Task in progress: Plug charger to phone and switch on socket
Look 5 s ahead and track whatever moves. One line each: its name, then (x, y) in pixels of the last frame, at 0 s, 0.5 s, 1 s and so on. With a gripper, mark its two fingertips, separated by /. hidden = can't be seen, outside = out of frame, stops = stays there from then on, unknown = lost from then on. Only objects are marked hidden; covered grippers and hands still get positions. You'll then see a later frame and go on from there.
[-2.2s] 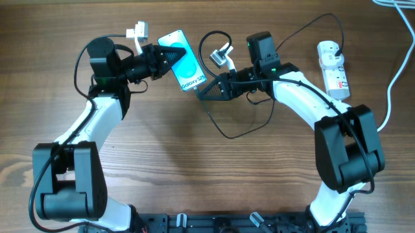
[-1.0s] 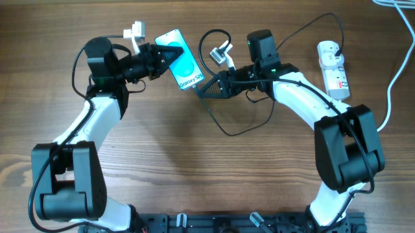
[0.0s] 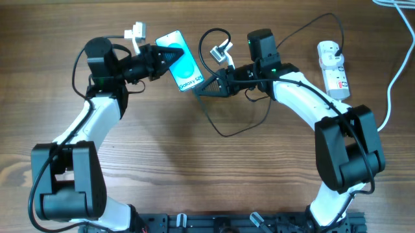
Galaxy S25 phone: (180, 61) (176, 61) (174, 62) (176, 63) (178, 63) (181, 66) (182, 71) (183, 68) (199, 89) (210, 107) (213, 114)
black charger cable plug: (195, 93) (192, 93) (191, 93) (192, 94) (192, 94) (194, 98) (195, 104) (196, 100) (207, 121) (213, 137) (217, 141)
robot's left gripper: (182, 53)/(182, 53) (176, 52)/(176, 51) (177, 55)/(177, 54) (179, 53)/(179, 53) (182, 56)/(182, 55) (187, 61)/(187, 60) (188, 67)/(188, 67) (188, 63)/(188, 63) (192, 82)/(192, 81) (216, 106)/(216, 106) (216, 112)/(218, 111)
robot's right gripper: (198, 91)/(198, 92) (195, 96)/(196, 97) (192, 99)/(192, 100) (192, 98)/(192, 98) (192, 100)/(192, 100) (192, 102)/(192, 102) (193, 104)/(193, 105) (194, 94)/(195, 96) (225, 83)/(232, 85) (268, 81)/(282, 81) (277, 92)/(293, 92)

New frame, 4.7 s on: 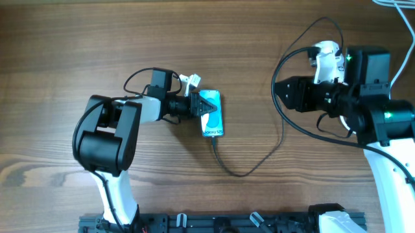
Galaxy S25 phone: (211, 113) (214, 115) (216, 114) (219, 109) stops
black charger cable plug: (213, 140) (219, 141) (220, 140) (222, 135) stops
robot's left gripper: (216, 109)/(216, 109) (216, 112)/(219, 111) (215, 113)/(219, 111) (215, 104)/(218, 102) (207, 101)/(210, 99) (188, 90)/(190, 88) (123, 120)/(151, 120) (98, 170)/(136, 163) (97, 170)/(135, 163) (97, 170)/(135, 163) (91, 186)/(131, 183)
robot's right gripper: (275, 87)/(291, 86) (277, 94)/(293, 94) (277, 98)/(293, 98) (278, 100)/(295, 100) (279, 100)/(299, 100) (318, 93)/(319, 93) (364, 75)/(364, 75) (348, 62)/(348, 62) (343, 66)/(343, 66) (340, 67)/(341, 67) (301, 78)/(301, 78)

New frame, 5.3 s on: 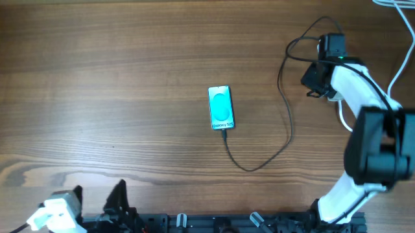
robot's left gripper: (82, 184)/(123, 179) (44, 130)/(89, 125) (98, 112)/(131, 108) (112, 122)/(142, 117) (120, 131)/(148, 126) (120, 131)/(148, 126) (120, 131)/(148, 126) (120, 131)/(148, 126) (120, 131)/(148, 126) (120, 131)/(148, 125) (115, 126)/(147, 124)
robot's right gripper: (318, 84)/(318, 84) (353, 55)/(353, 55) (361, 80)/(361, 80) (368, 94)/(368, 94) (354, 91)/(379, 101) (342, 106)/(382, 122) (314, 95)/(351, 97) (303, 115)/(335, 115) (301, 118)/(333, 119) stops

